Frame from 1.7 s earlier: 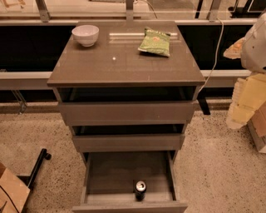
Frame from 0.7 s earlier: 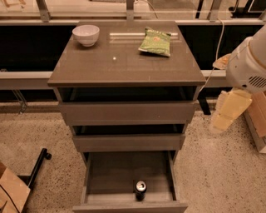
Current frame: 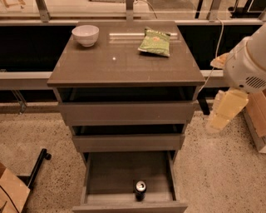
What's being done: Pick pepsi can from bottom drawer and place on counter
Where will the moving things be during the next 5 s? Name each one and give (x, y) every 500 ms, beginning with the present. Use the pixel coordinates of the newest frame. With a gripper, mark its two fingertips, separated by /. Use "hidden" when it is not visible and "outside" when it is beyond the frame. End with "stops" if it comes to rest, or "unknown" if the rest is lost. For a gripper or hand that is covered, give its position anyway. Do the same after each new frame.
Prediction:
robot gripper: (211, 131)/(211, 64) (196, 141)/(198, 79) (182, 152)/(185, 94) (171, 160)/(175, 106) (165, 168)/(171, 117) (160, 175)/(168, 127) (159, 179)/(167, 132) (160, 183)/(167, 138) (160, 186)/(166, 141) (159, 187)/(165, 143) (155, 186)/(162, 146)

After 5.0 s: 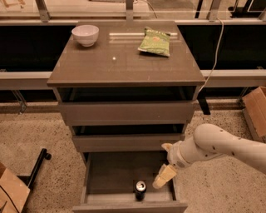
robot gripper: (155, 186)/(162, 146) (154, 186)/(160, 148) (153, 185)/(158, 150) (149, 186)/(154, 152) (148, 187)/(153, 154) (148, 188)/(154, 157) (150, 190)/(154, 162) (151, 192)/(155, 166) (150, 191)/(155, 167) (144, 191)/(149, 166) (138, 192)/(145, 167)

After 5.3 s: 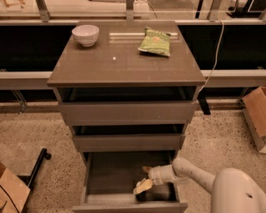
blue Pepsi can: (140, 191) (140, 191) (140, 191) (140, 192) (141, 189) (144, 184) (152, 179) (165, 175) (177, 158) (184, 133) (190, 110)
robot gripper: (135, 193)/(143, 168) (134, 194)/(140, 174) (134, 194)/(138, 179) (133, 195)/(137, 183) (134, 191)/(138, 180) (138, 186)/(141, 175) (145, 182)/(148, 169) (157, 179)/(160, 164) (168, 163)/(171, 147) (173, 139)/(177, 122) (178, 117)/(182, 99)

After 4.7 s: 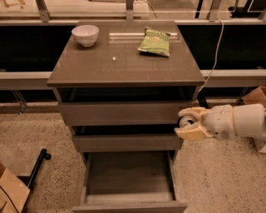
blue Pepsi can: (186, 124) (191, 103) (197, 82) (198, 57) (194, 40) (187, 37) (176, 45) (168, 51) (164, 55) (161, 58) (160, 58)
robot gripper: (175, 131)/(179, 114) (180, 110)/(184, 92) (184, 90)/(188, 71) (185, 65)/(189, 44) (181, 49)/(185, 28) (175, 45)/(179, 25) (165, 52)/(169, 33) (157, 57)/(162, 39) (154, 60)/(160, 41) (151, 65)/(157, 45) (149, 73)/(155, 49)

